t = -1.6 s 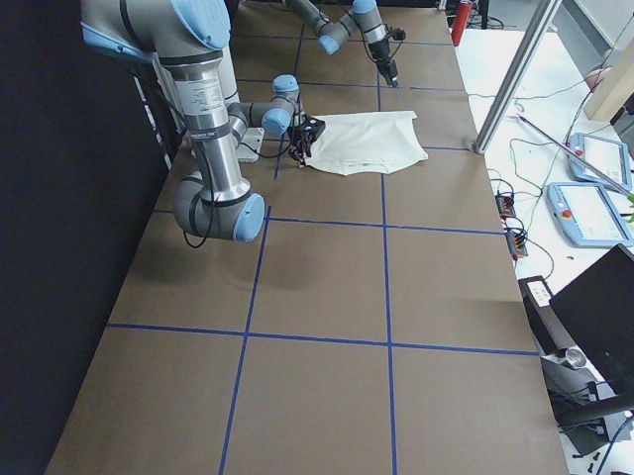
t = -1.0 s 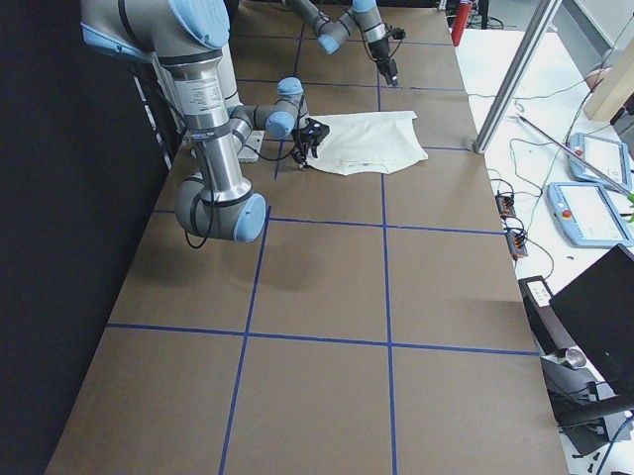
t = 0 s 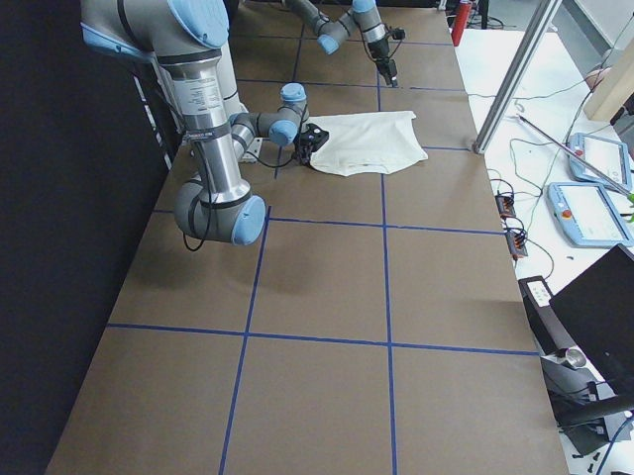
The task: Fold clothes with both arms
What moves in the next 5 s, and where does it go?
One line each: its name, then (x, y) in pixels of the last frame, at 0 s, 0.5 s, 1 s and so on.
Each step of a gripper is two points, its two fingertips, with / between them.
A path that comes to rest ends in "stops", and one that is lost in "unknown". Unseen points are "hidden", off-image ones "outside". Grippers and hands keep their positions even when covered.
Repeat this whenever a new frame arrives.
cream cloth garment: (364, 142) (360, 142) (358, 142) (357, 142) (357, 142) (357, 142) (356, 142) (346, 142) (347, 142) (353, 142) (359, 141)
robot's left gripper: (390, 86)/(395, 88) (376, 90)/(382, 91) (324, 103)/(331, 104) (298, 114)/(304, 117) (291, 114)/(298, 118) (290, 116)/(295, 119) (290, 113)/(290, 113) (278, 96)/(278, 96) (336, 85)/(336, 85) (366, 94)/(367, 94) (381, 102)/(381, 102)
robot's right gripper: (308, 164)/(308, 164) (305, 156)/(305, 156) (297, 151)/(297, 151) (296, 151)/(296, 151) (296, 151)/(296, 151) (296, 151)/(296, 151) (295, 150)/(294, 151) (284, 139)/(284, 140) (335, 136)/(334, 136) (370, 140)/(369, 141) (381, 148)/(381, 148)

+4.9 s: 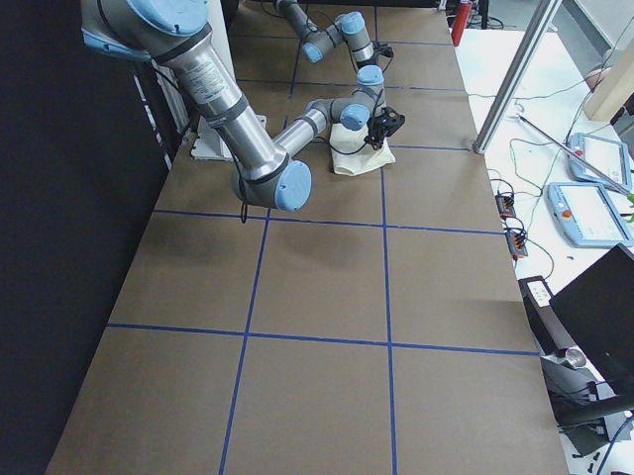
robot's left gripper: (379, 101)/(379, 101) (387, 101)/(388, 102) (371, 97)/(371, 98) (362, 109)/(362, 109) (346, 117)/(346, 117) (327, 114)/(327, 114) (336, 104)/(336, 104) (346, 115)/(346, 115) (341, 119)/(341, 119) (340, 113)/(340, 113) (340, 120)/(340, 120)
robot's right gripper: (380, 147)/(380, 147) (386, 152)/(385, 153) (386, 152)/(385, 153) (385, 151)/(385, 151) (385, 151)/(385, 151) (386, 151)/(386, 151) (387, 151)/(386, 151) (395, 143)/(386, 154) stops

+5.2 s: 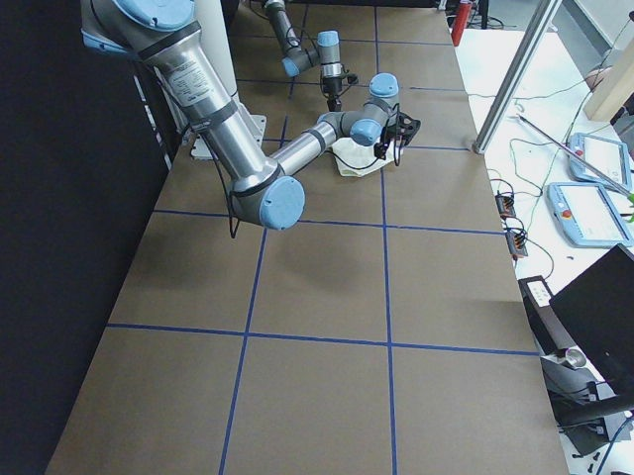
cream cloth garment: (363, 144) (361, 143) (358, 140) (355, 137) stops
robot's left gripper: (336, 125)/(337, 125) (332, 124)/(332, 124) (331, 121)/(331, 121) (333, 115)/(333, 115) (334, 113)/(334, 113) (336, 110)/(336, 110) (341, 101)/(341, 102) (352, 74)/(352, 74) (367, 35)/(367, 35) (369, 3)/(369, 3) outside/(364, 3)
robot's right gripper: (397, 140)/(384, 159) (397, 140)/(384, 158) (397, 138)/(384, 157) (397, 138)/(384, 156) (397, 138)/(384, 156) (397, 138)/(384, 156) (397, 140)/(384, 158) (395, 167)/(385, 188) (391, 211)/(386, 234) (386, 252)/(389, 280) (372, 270)/(378, 301)

